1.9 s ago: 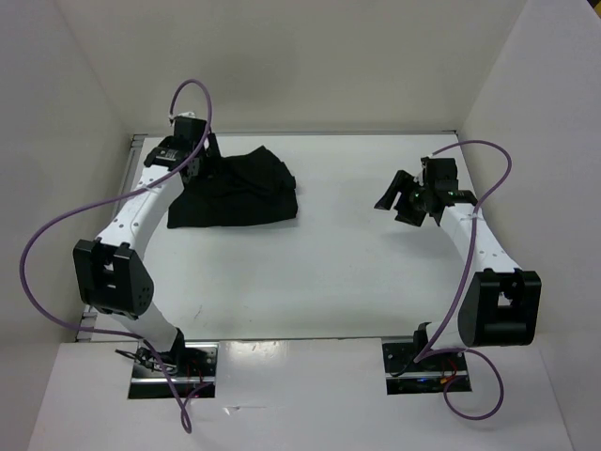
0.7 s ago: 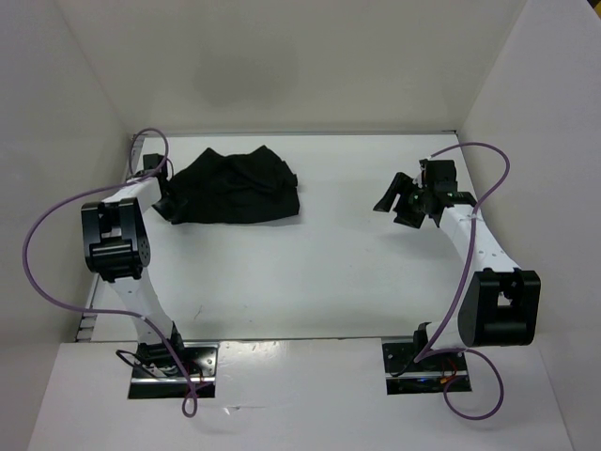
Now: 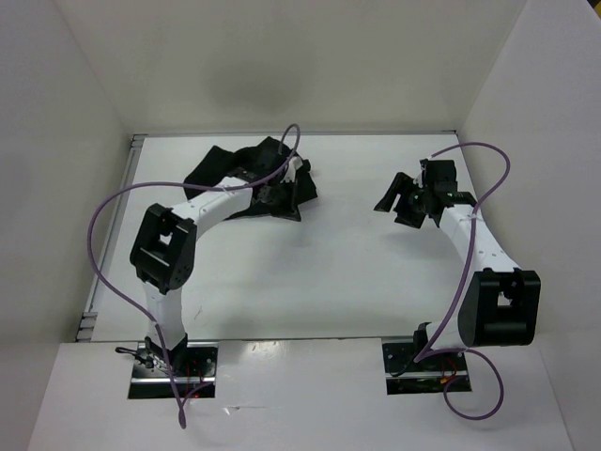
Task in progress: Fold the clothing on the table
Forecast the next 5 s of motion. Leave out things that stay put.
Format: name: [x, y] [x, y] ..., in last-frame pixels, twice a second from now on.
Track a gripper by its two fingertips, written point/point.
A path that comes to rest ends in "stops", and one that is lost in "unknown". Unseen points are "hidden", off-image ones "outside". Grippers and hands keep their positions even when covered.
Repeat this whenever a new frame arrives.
black pleated skirt: [254, 182] [254, 182] [254, 182] [272, 192] [298, 210] [320, 227] [318, 227] [316, 227] stops
robot's left gripper: [299, 218]/[299, 218] [246, 183]/[273, 184] [233, 201]/[256, 203] [259, 205]/[259, 205] [328, 220]/[340, 222] [313, 171]/[316, 172] [294, 209]/[294, 209] [286, 227]/[286, 227] [286, 227]/[286, 227] [283, 226]/[283, 226] [278, 223]/[282, 223]
robot's right gripper: [376, 208]/[395, 219] [376, 208]/[395, 219] [376, 208]/[395, 218] [377, 208]/[395, 218] [376, 208]/[393, 218] [367, 238]/[369, 239] [351, 242]/[351, 242] [344, 206]/[345, 207] [356, 222]/[371, 228] [350, 261]/[364, 264] [345, 275]/[345, 275]

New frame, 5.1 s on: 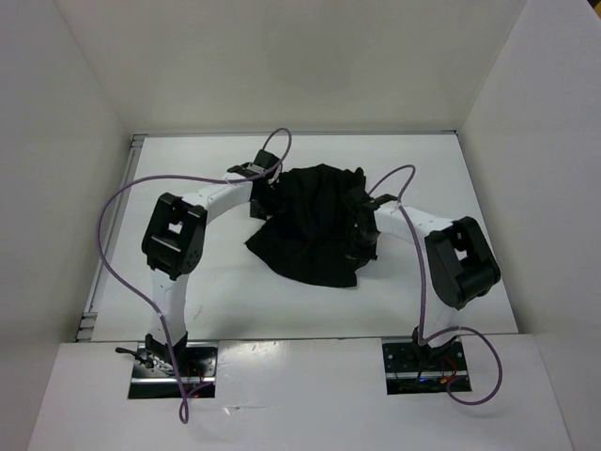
black pleated skirt: [313, 227] [301, 199] [299, 193] [315, 208] [327, 218] [331, 221] [333, 212] [332, 171] [337, 170] [331, 159] [325, 166]
robot's left gripper: [267, 218]/[285, 217] [230, 206]/[252, 200] [230, 213]/[252, 207] [245, 234]/[265, 229] [265, 240]/[276, 238] [279, 258]/[284, 257] [287, 230]/[287, 230] [256, 111]/[256, 111] [257, 146]/[257, 146] [257, 92]/[257, 92] [250, 157]/[250, 157]
robot's right gripper: [353, 269]/[353, 269] [321, 197]/[321, 197] [339, 180]/[339, 180] [377, 251]/[377, 251] [381, 254]/[381, 254] [384, 254]/[384, 254] [385, 234]/[385, 234] [394, 138]/[394, 138] [393, 153]/[393, 153] [397, 107]/[397, 107] [392, 170]/[392, 170]

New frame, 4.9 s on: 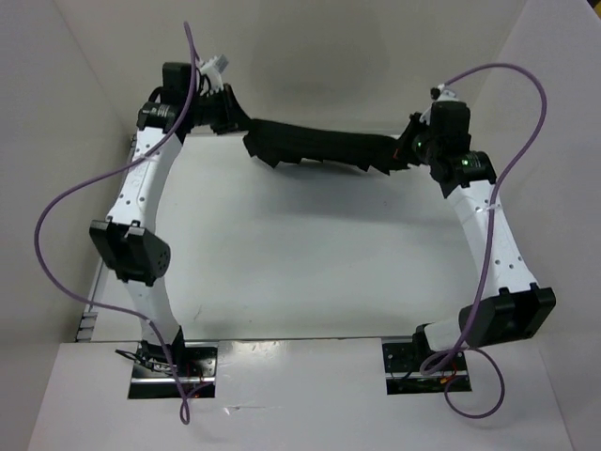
black pleated skirt: [323, 147] [355, 209] [402, 246] [338, 164] [309, 227] [318, 239] [319, 241] [321, 241] [326, 223] [314, 139] [303, 177]
robot's left gripper: [255, 125]/[255, 125] [217, 171]/[217, 171] [235, 195]/[238, 194] [238, 192]/[240, 192] [237, 199]/[240, 198] [233, 232]/[249, 227] [248, 254]/[263, 249] [260, 265]/[267, 263] [273, 197]/[273, 197] [247, 98]/[247, 98] [237, 154]/[237, 154]
robot's right gripper: [394, 146]/[394, 146] [433, 181]/[433, 181] [376, 191]/[376, 191] [345, 113]/[345, 113] [352, 252]/[352, 252] [364, 279]/[364, 279] [365, 279]/[365, 279] [366, 279]/[366, 279] [359, 227]/[359, 227] [377, 105]/[377, 105] [379, 159]/[379, 159]

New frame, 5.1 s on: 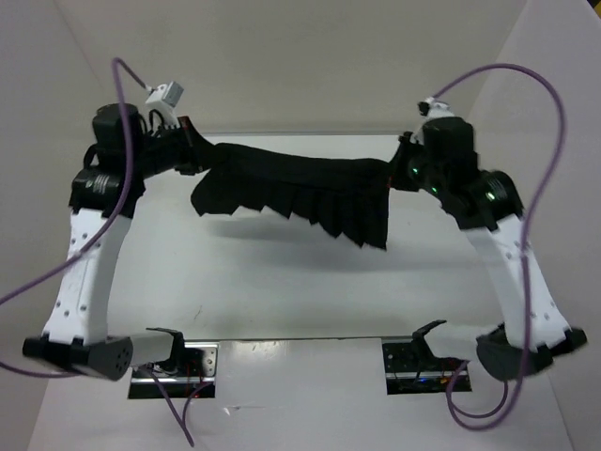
black pleated skirt: [300, 190] [300, 243] [301, 199] [311, 211] [317, 220] [315, 219] [315, 219] [315, 219] [318, 218] [325, 217] [325, 216]
robot's left gripper: [227, 153]/[227, 153] [244, 171]/[244, 171] [253, 147]/[253, 147] [247, 202]/[247, 202] [254, 201]/[254, 201] [237, 162]/[253, 158] [273, 148]/[273, 148] [274, 164]/[274, 164] [271, 184]/[271, 184] [272, 206]/[272, 206] [266, 204]/[266, 204]
robot's right gripper: [386, 169]/[386, 169] [360, 167]/[360, 167] [360, 163]/[360, 163] [367, 208]/[367, 208] [346, 258]/[346, 258] [345, 231]/[363, 232] [361, 220]/[384, 225] [358, 228]/[380, 235] [362, 229]/[382, 235] [366, 193]/[390, 201] [390, 192]/[416, 201]

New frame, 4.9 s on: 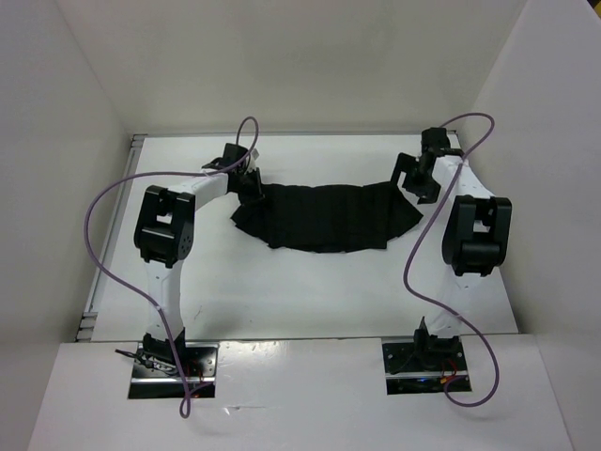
black pleated skirt: [328, 216] [318, 215] [314, 213] [312, 213] [310, 212] [313, 215] [319, 219] [318, 219] [315, 218] [310, 217] [304, 217]
robot's left gripper: [268, 204]/[268, 204] [257, 202]/[257, 202] [254, 200]/[254, 200] [253, 200]/[253, 200] [253, 200]/[253, 200] [253, 202]/[253, 202] [274, 213]/[274, 213] [276, 198]/[276, 198] [314, 204]/[314, 204] [332, 232]/[332, 232] [333, 229]/[333, 229]
robot's right gripper: [390, 192]/[416, 201] [382, 203]/[407, 209] [372, 200]/[393, 205] [382, 194]/[400, 202] [370, 199]/[386, 206] [359, 219]/[359, 219] [376, 213]/[376, 213] [372, 206]/[372, 206] [354, 190]/[354, 190] [343, 193]/[343, 193] [332, 193]/[332, 193]

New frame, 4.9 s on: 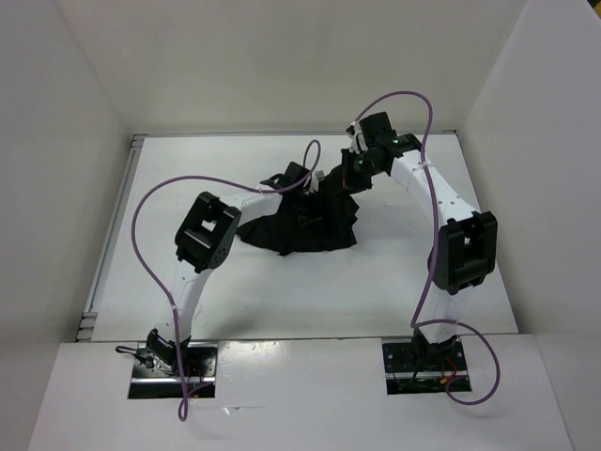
black pleated skirt: [305, 217] [301, 217] [299, 216] [295, 217] [292, 219] [290, 218] [289, 219] [289, 220] [289, 222] [289, 229] [288, 240]
robot's left gripper: [332, 229]/[332, 229] [314, 207]/[318, 206] [244, 189]/[244, 189] [242, 206]/[242, 206] [258, 215]/[258, 215] [256, 216]/[256, 216] [229, 165]/[229, 165] [269, 196]/[269, 196] [264, 213]/[264, 213] [263, 215]/[263, 215] [252, 223]/[252, 223]
robot's right gripper: [334, 195]/[334, 195] [330, 193]/[330, 193] [329, 184]/[329, 184] [317, 185]/[317, 185] [282, 197]/[282, 197] [257, 208]/[270, 209] [279, 181]/[289, 181] [291, 202]/[304, 204] [303, 217]/[315, 218] [307, 220]/[307, 220] [313, 247]/[313, 247]

